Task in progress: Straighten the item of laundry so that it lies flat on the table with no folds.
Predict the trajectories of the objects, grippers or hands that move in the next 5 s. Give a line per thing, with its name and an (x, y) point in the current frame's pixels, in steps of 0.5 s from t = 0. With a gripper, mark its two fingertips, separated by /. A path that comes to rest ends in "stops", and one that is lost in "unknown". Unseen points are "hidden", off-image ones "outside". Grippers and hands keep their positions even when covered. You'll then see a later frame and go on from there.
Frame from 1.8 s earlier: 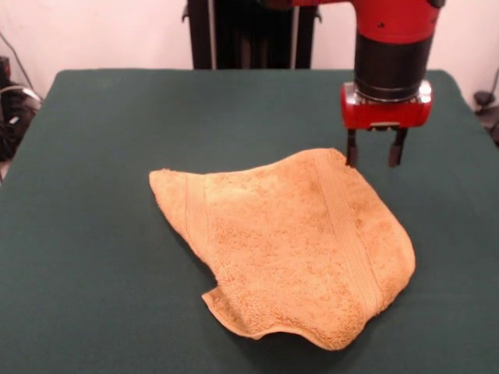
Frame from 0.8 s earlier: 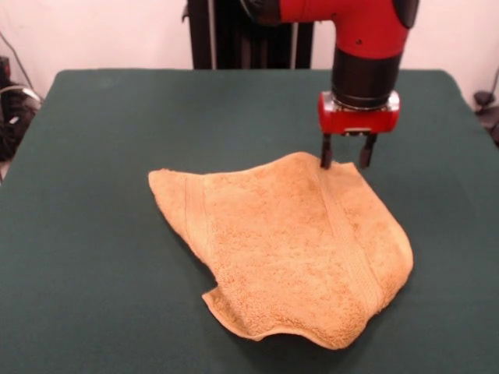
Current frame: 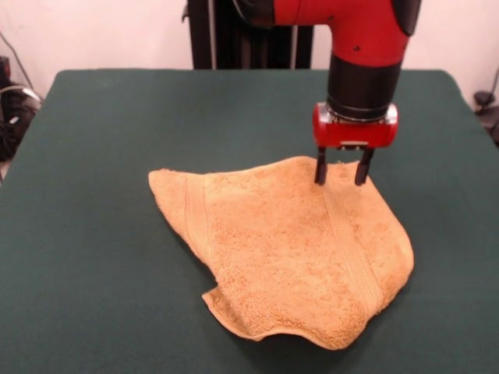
orange towel: (292, 242) (292, 242) (292, 242) (292, 242) (292, 242) (295, 244) (295, 243) (299, 239) (304, 231) (309, 224) (317, 214)
gripper: (356, 185)/(326, 184) (356, 193)/(326, 192) (355, 194)/(325, 193) (346, 196)/(317, 194) (339, 199)/(321, 198) (330, 200)/(330, 200) (330, 200)/(330, 200) (333, 195)/(333, 195) (337, 184)/(337, 184) (340, 181)/(340, 181) (351, 173)/(351, 173)

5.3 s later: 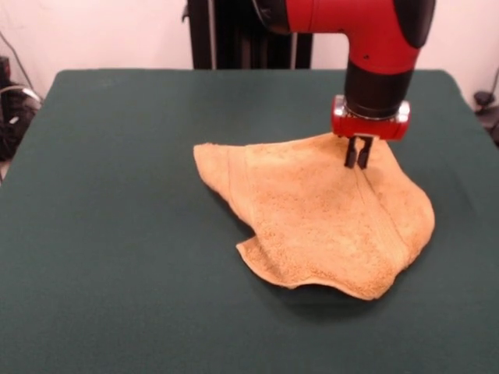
orange towel: (323, 206) (337, 190) (349, 175) stops
gripper: (356, 168)/(356, 168) (369, 156)/(369, 156) (380, 136)/(380, 136) (384, 136)/(383, 136) (395, 146)/(368, 142) (394, 141)/(368, 137) (387, 104)/(359, 99) (389, 98)/(357, 92) (389, 102)/(357, 97) (367, 108)/(335, 101) (350, 115)/(318, 108)

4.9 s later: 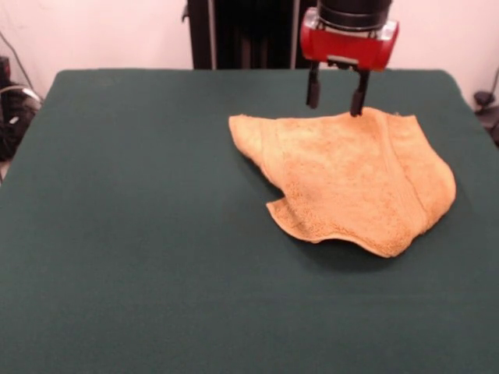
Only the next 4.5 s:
gripper: (351, 115)/(319, 108) (340, 122)/(307, 115) (328, 131)/(294, 124) (322, 140)/(286, 134) (332, 152)/(294, 146) (319, 161)/(280, 156) (311, 172)/(273, 166) (308, 181)/(272, 175) stops

